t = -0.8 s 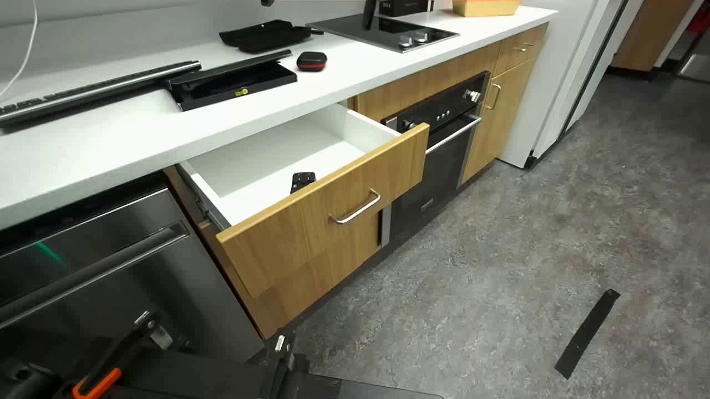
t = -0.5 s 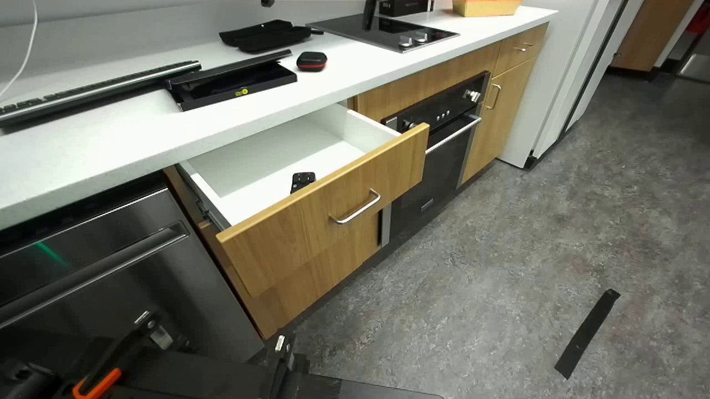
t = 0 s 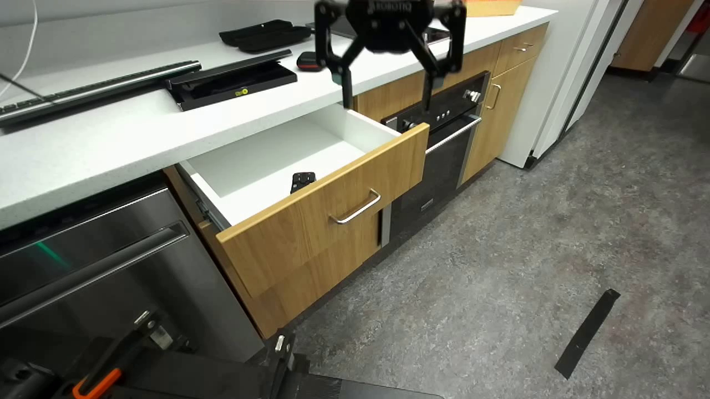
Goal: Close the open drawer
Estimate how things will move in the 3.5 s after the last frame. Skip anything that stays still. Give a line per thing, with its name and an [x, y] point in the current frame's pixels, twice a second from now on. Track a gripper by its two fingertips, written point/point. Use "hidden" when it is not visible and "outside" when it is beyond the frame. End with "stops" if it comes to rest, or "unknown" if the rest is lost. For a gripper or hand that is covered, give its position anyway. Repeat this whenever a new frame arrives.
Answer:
wooden drawer with metal handle: [313, 190] [313, 190] [313, 190] [313, 190] [313, 190] [299, 180] [276, 163] [260, 151]
black two-finger gripper: [347, 107]/[426, 110] [382, 193]/[448, 199] [384, 193]/[449, 199] [407, 209]/[464, 221] [416, 214]/[463, 227] [385, 204]/[426, 216] [351, 182]/[386, 194] [324, 168]/[358, 178]

